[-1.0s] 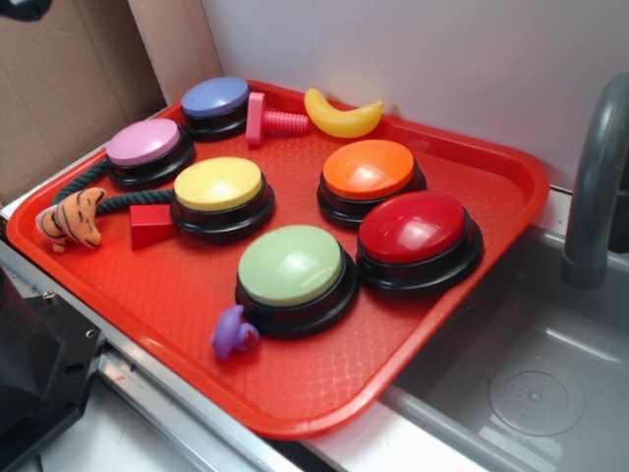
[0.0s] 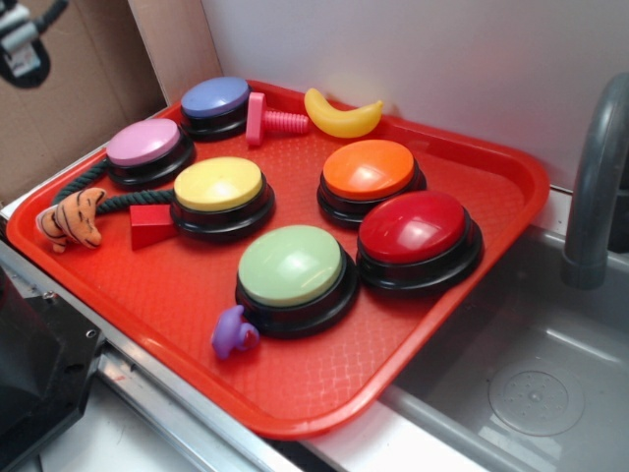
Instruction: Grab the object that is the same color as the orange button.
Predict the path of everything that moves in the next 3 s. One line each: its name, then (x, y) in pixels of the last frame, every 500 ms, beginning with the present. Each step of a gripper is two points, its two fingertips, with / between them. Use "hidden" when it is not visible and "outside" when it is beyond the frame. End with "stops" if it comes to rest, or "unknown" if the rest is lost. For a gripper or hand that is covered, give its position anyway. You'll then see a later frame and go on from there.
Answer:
orange striped plush fish: (72, 219) (72, 219) (72, 219) (69, 218) (68, 214) (73, 201) (80, 172)
robot's right gripper: outside/(30, 54) (22, 99)/(52, 127) (48, 154)/(72, 191) (61, 190)/(82, 226) (64, 202)/(81, 229) (67, 189)/(89, 209) (87, 143)/(114, 157)

